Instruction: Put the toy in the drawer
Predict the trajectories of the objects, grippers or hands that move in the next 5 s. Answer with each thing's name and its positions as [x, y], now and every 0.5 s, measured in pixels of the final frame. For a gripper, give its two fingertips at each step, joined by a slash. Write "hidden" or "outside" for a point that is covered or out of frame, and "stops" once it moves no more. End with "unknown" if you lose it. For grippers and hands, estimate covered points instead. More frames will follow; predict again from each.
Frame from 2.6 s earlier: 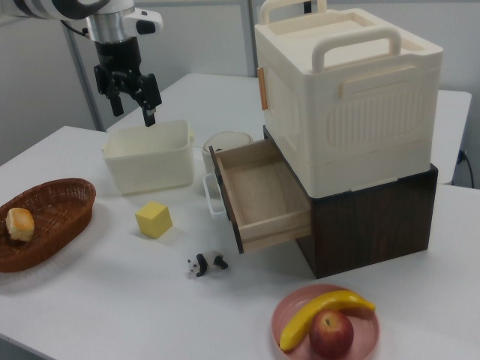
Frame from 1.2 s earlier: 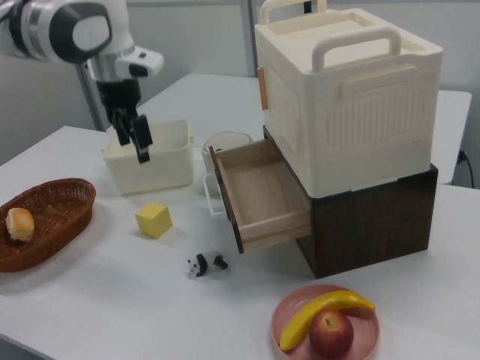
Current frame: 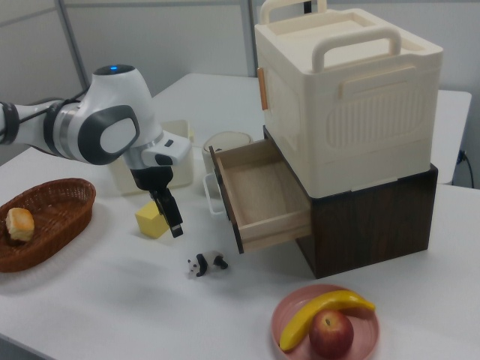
toy panda: [207, 263] [207, 263] [207, 263] [207, 263] [207, 263] [207, 263] [204, 257] [200, 250] [195, 239] [188, 213] [180, 186]
gripper: [180, 235]/[167, 215] [190, 240]/[178, 220] [201, 262]/[187, 242] [206, 263]/[191, 244] [208, 266]/[193, 247] [211, 270]/[197, 253] [212, 268]/[204, 261] [209, 266]/[201, 260] [200, 241]/[192, 236] [188, 215]/[180, 210] [174, 193]/[167, 188]

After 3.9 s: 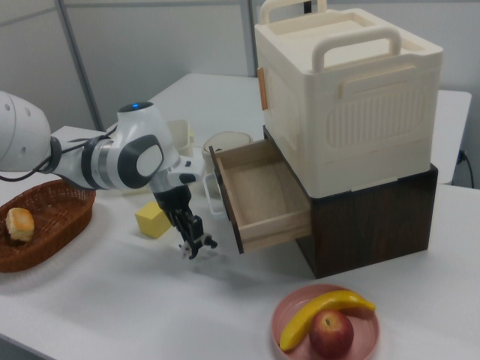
toy panda: [197, 245] [190, 219] [182, 193] [174, 166] [201, 162] [228, 159] [247, 161] [250, 174] [251, 185] [252, 188] [253, 191]
gripper: [201, 250]/[193, 244] [193, 218]/[185, 213] [176, 201]/[168, 196] [177, 169]/[169, 163] [193, 150]/[185, 144] [229, 150]/[222, 144] [253, 166]/[245, 159] [254, 179]/[246, 172] [256, 182]/[243, 171] [256, 181]/[243, 169] [227, 145]/[208, 131]

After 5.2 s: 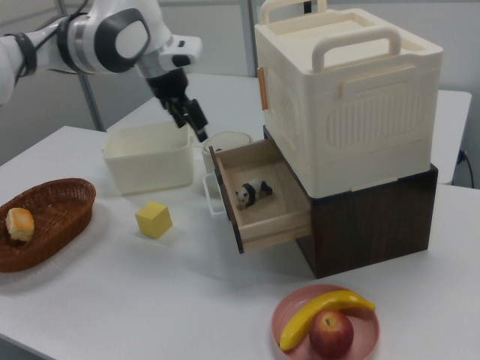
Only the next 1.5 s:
gripper: [205, 140]/[185, 128] [155, 138]/[128, 128] [138, 138]/[109, 130] [148, 141]/[119, 132]

